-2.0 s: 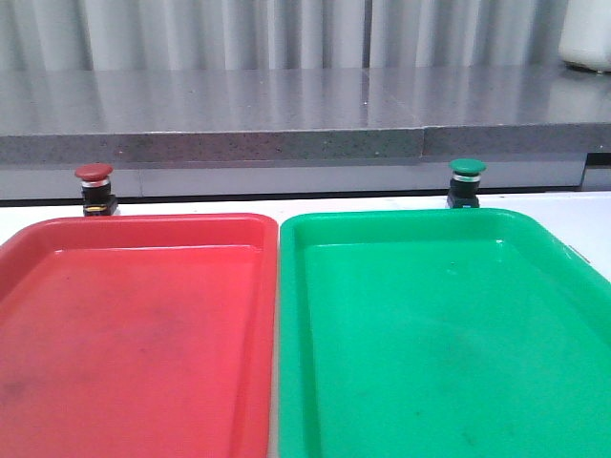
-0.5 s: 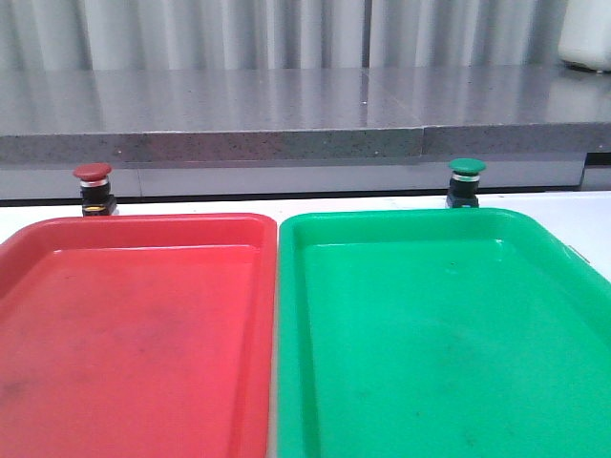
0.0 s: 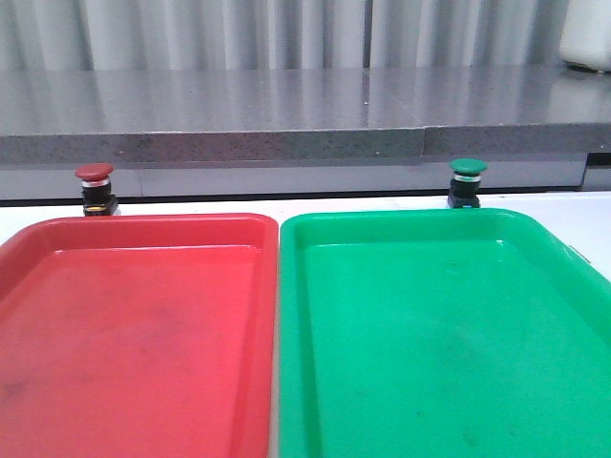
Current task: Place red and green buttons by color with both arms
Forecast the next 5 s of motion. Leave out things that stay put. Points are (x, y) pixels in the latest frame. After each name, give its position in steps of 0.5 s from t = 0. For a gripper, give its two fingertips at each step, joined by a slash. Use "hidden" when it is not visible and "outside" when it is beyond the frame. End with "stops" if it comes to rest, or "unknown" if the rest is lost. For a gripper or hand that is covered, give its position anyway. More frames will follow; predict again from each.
red push button: (97, 198) (97, 198) (97, 198) (97, 198) (97, 198) (99, 194) (97, 178) (80, 149) (89, 271) (81, 293) (79, 298)
robot's left gripper: outside outside outside (11, 104)/(88, 102) (78, 181)/(138, 182) (100, 201)/(128, 202) (96, 180)/(123, 181) (85, 152)/(117, 153) (103, 280)/(138, 282) (93, 299)/(137, 301) (79, 235)/(142, 235)

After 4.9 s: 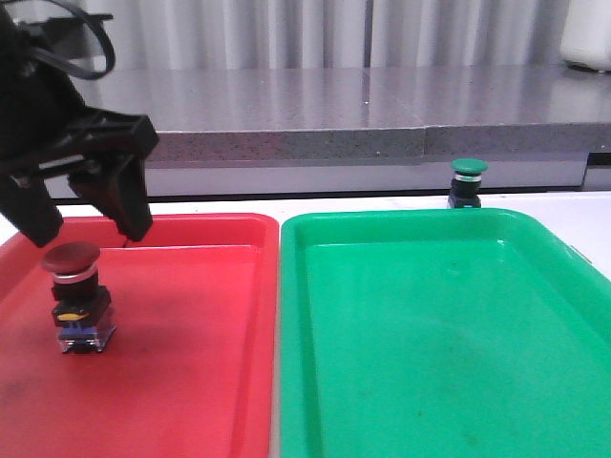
robot's left gripper: (83, 246)/(151, 246) (42, 160)/(46, 160) outside outside outside stops
robot's right gripper: outside outside outside outside outside outside outside outside outside (523, 112)/(588, 106) (437, 167)/(490, 165)

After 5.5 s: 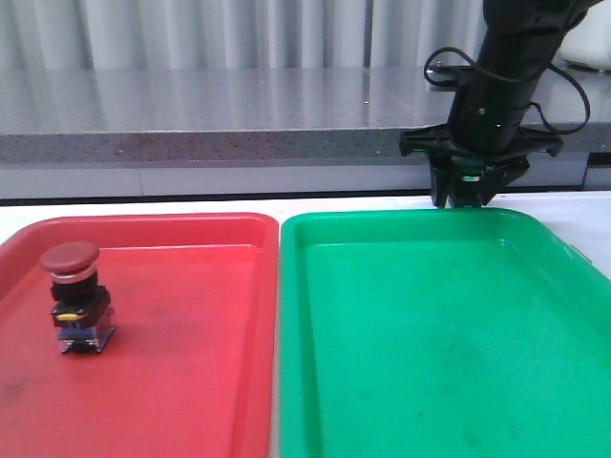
green push button: (466, 192) (465, 156) (465, 120) (455, 220) (460, 273) (462, 296) stops
robot's right gripper: (439, 204)/(476, 204) (440, 179)/(470, 180) (441, 85)/(476, 87) (416, 226)/(457, 225) (423, 299)/(467, 300) (409, 302)/(478, 305) (485, 109)/(487, 109) outside outside outside outside

